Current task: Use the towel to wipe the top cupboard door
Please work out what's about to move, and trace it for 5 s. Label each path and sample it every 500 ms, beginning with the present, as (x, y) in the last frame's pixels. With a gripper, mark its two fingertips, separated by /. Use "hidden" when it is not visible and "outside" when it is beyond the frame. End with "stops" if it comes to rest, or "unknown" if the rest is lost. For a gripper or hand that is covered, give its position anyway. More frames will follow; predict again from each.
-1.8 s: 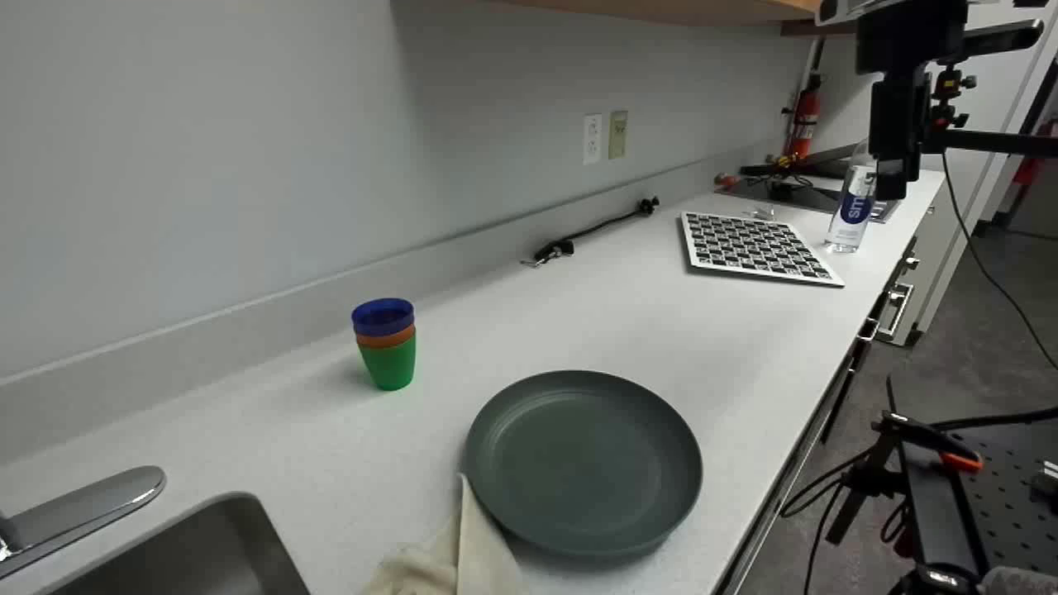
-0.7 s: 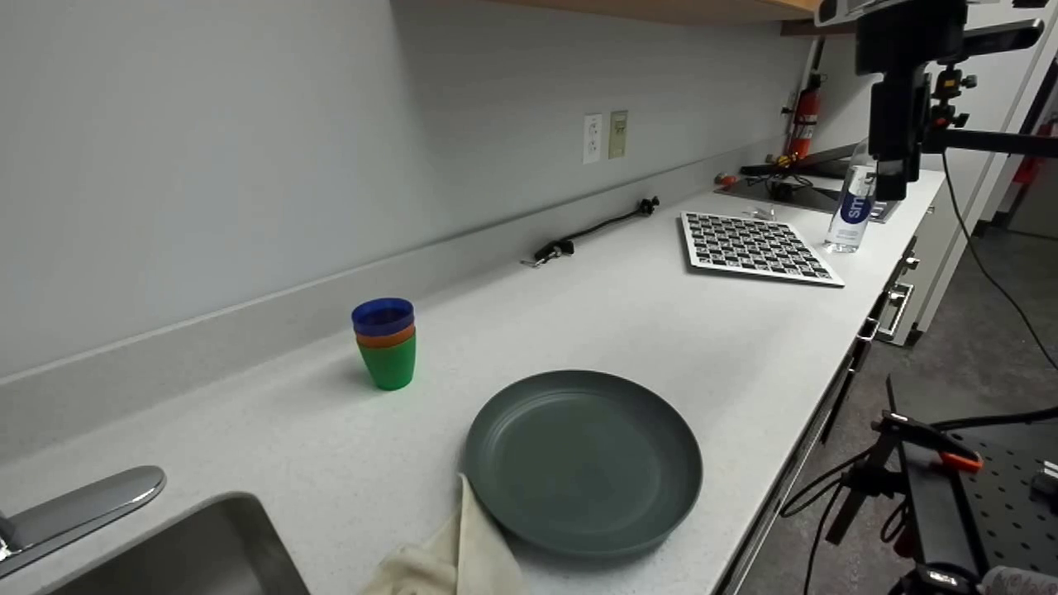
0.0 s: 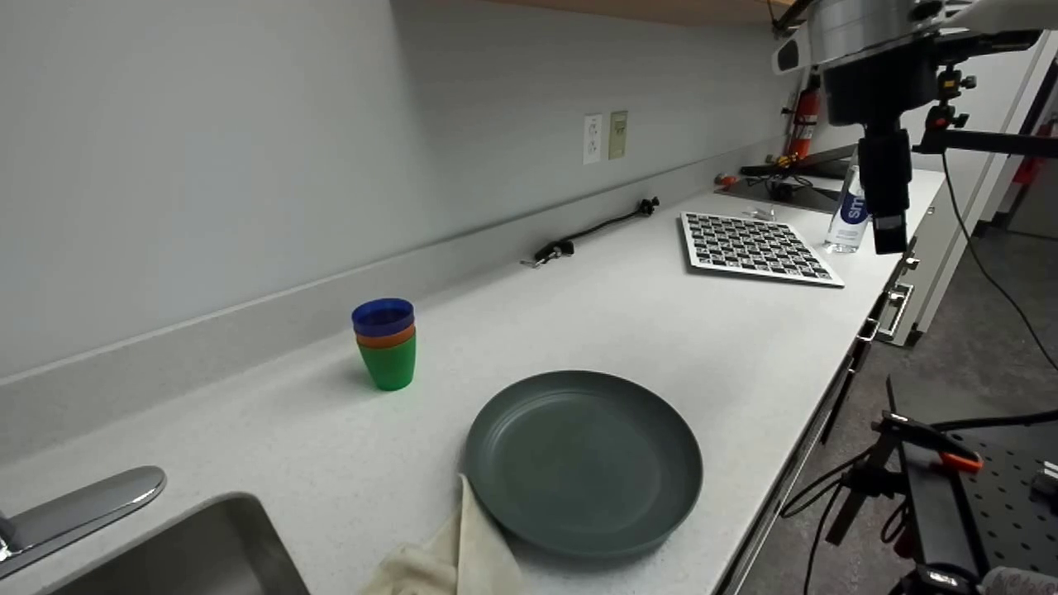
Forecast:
gripper: (889, 219)/(890, 250) (876, 261)/(913, 311) (823, 307)/(899, 370) (764, 327)/(856, 404) (764, 328)/(856, 405) (693, 372)/(775, 454) (602, 470)/(689, 569) (521, 556)/outside (483, 561)/outside (466, 533)/outside (454, 565)/outside

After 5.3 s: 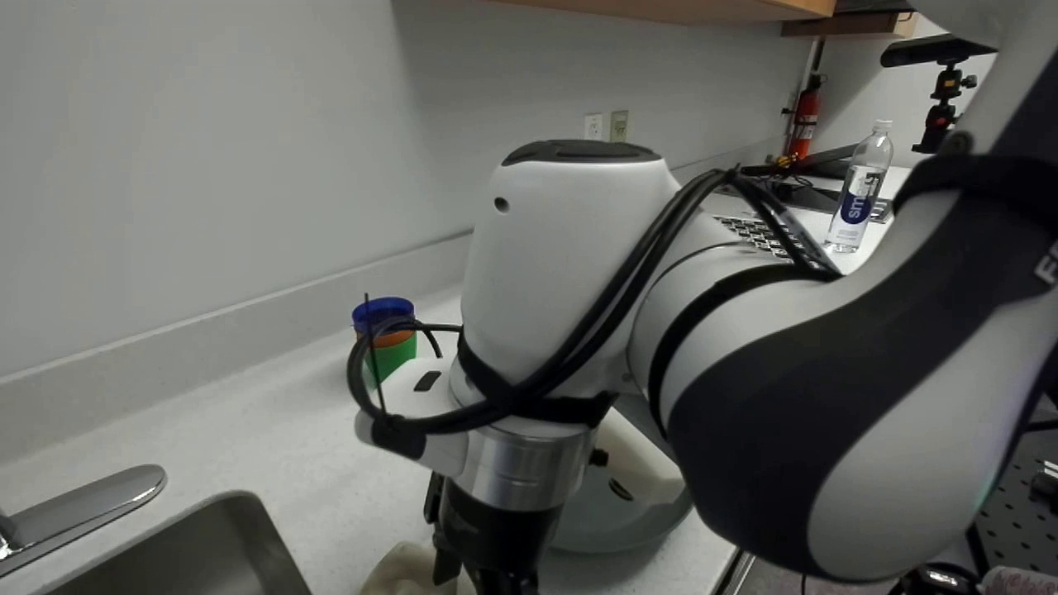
cream towel: (453, 569) (435, 574) (420, 574) (420, 545) (426, 515) (461, 493) (470, 475) (490, 372) (539, 272) (611, 214) (641, 203)
gripper: (446, 581)/outside outside outside (418, 583)/(421, 593) (485, 464)/(487, 471) (514, 446)/(516, 454) (518, 444)/(520, 452) (521, 343)/(522, 348) (552, 225)/(551, 227) (652, 171)/(651, 173) (663, 167)/(662, 169)

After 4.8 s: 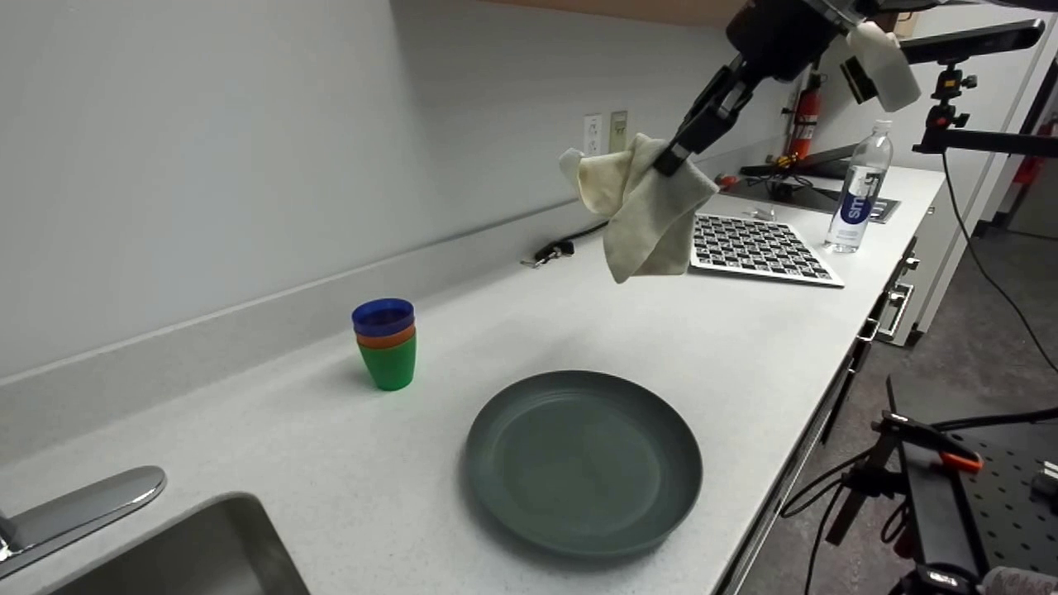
cream towel: (641, 203) (653, 198) (711, 174) (741, 130) (718, 79) (684, 49) (672, 45) (671, 47) hidden hidden hidden
gripper: (663, 166)/(662, 168) (666, 169)/(665, 171) (721, 152)/(721, 155) (754, 83)/(753, 85) (740, 32)/(738, 34) outside outside outside outside outside outside

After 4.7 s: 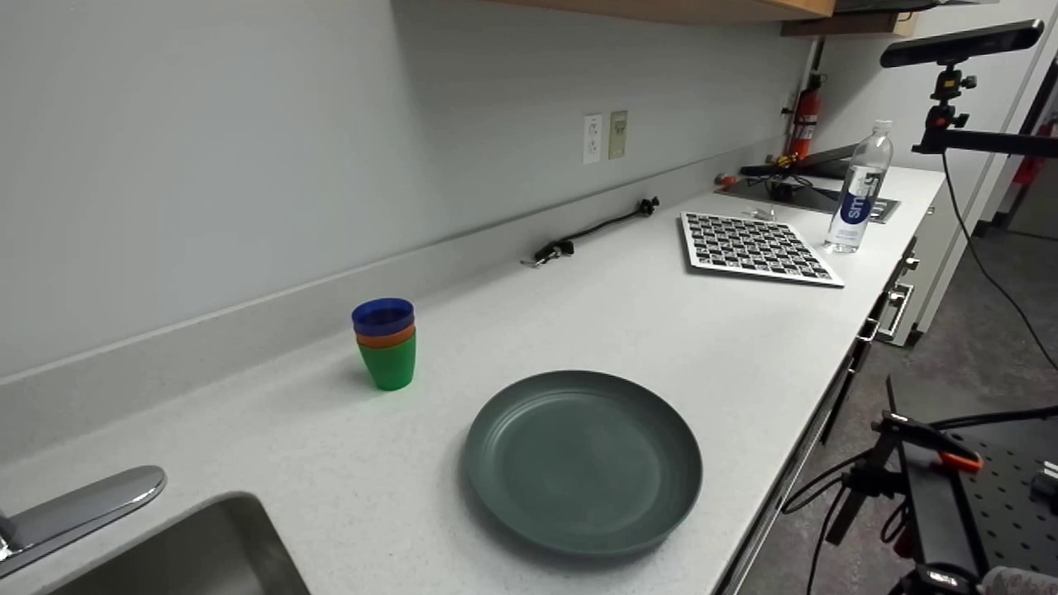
cream towel: hidden hidden hidden hidden hidden (666, 35) hidden hidden hidden (660, 62) (641, 77)
gripper: outside outside outside outside outside outside outside outside outside (669, 26)/(667, 26) (660, 43)/(657, 43)

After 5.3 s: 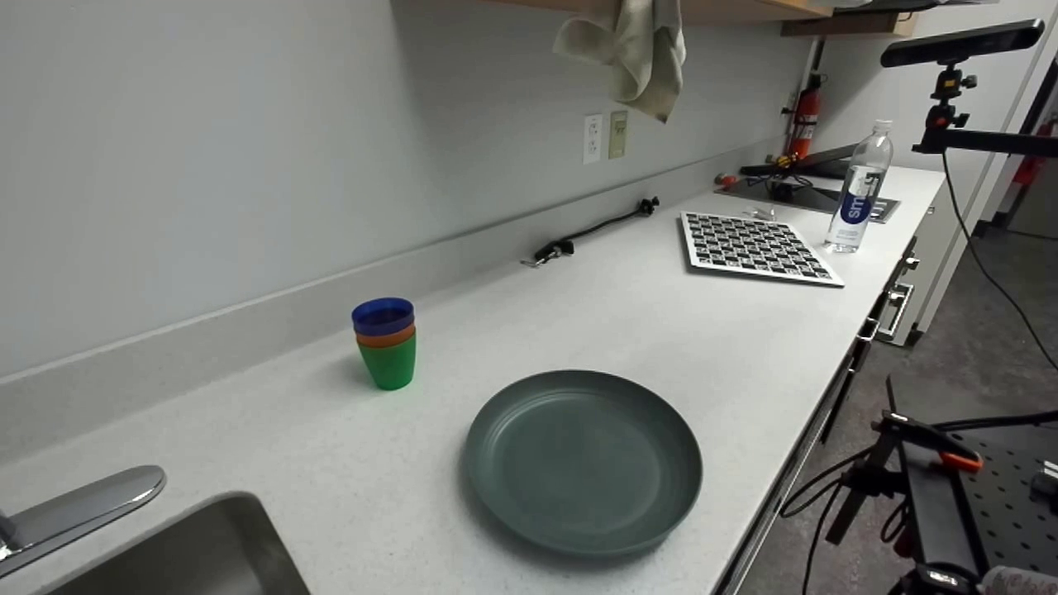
cream towel: (630, 45) (666, 5) hidden hidden hidden hidden (674, 191) (677, 246) (674, 283) (653, 356) (650, 360)
gripper: outside outside outside outside outside (669, 25)/(666, 26) (679, 156)/(677, 157) (678, 206)/(677, 208) (675, 245)/(674, 248) (666, 240)/(665, 256) (660, 184)/(663, 223)

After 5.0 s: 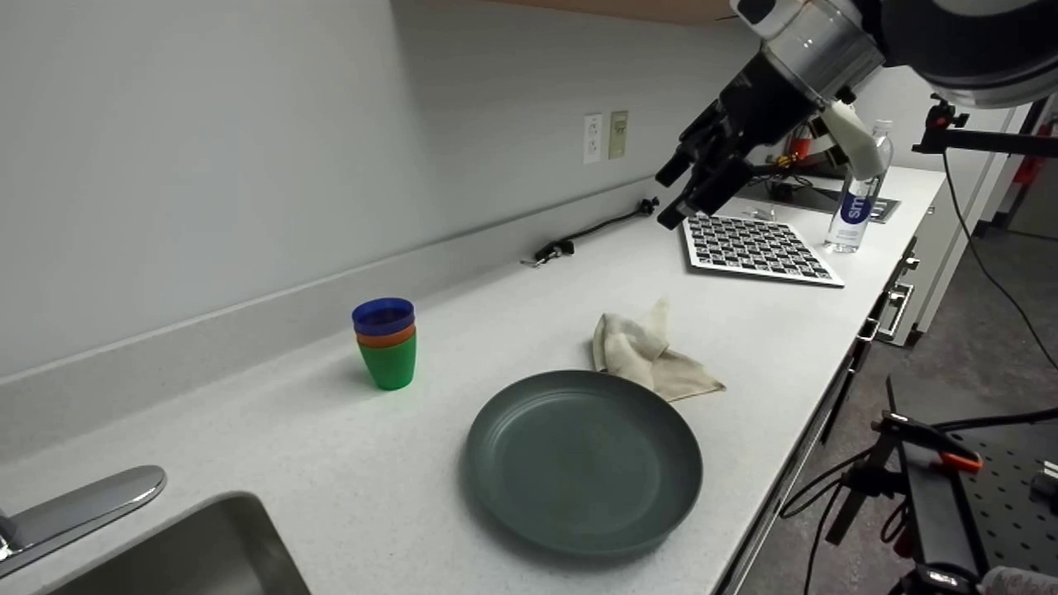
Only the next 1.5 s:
gripper: (660, 184)/(663, 223) (693, 143)/(707, 173) (739, 99)/(776, 109) (752, 74)/(795, 75)

